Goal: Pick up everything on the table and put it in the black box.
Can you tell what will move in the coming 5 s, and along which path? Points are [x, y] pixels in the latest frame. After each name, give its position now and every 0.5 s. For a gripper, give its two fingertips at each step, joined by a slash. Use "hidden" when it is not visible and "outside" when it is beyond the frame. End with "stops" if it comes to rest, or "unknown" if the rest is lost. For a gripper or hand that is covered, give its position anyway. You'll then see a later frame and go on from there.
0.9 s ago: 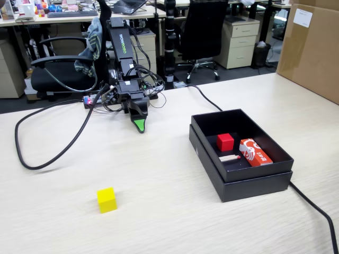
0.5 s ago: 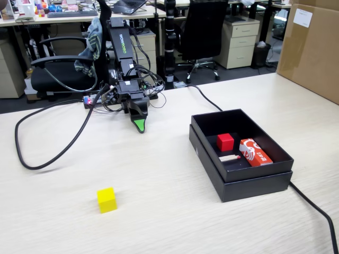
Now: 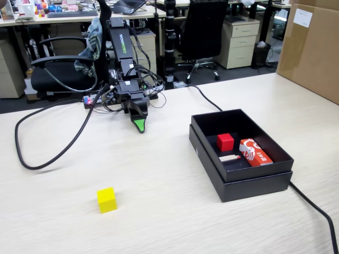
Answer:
yellow cube: [107, 200] [107, 200] [107, 200] [107, 200] [107, 200] [107, 200] [107, 200] [118, 175] [137, 134] [157, 103] [188, 109]
black robot gripper: [142, 132]/[145, 117] [137, 129]/[141, 121] [129, 121]/[131, 117] [116, 139]/[116, 140] [107, 173]/[106, 179] [104, 190]/[101, 200] [105, 196]/[103, 207] [117, 174]/[117, 183] [134, 135]/[138, 142] [153, 106]/[161, 110] [184, 112]/[193, 116]

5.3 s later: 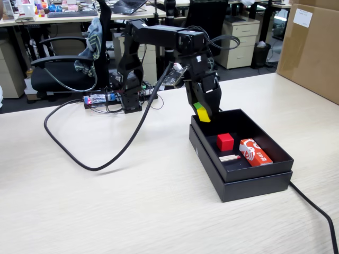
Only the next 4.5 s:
yellow cube: [206, 113] [209, 132] [212, 145] [212, 148] stops
black robot gripper: [202, 116]/[212, 119] [205, 131]/[216, 136] [206, 130]/[221, 133] [194, 112]/[211, 107] [143, 95]/[150, 81] [136, 118]/[141, 113] [138, 132]/[142, 120] stops

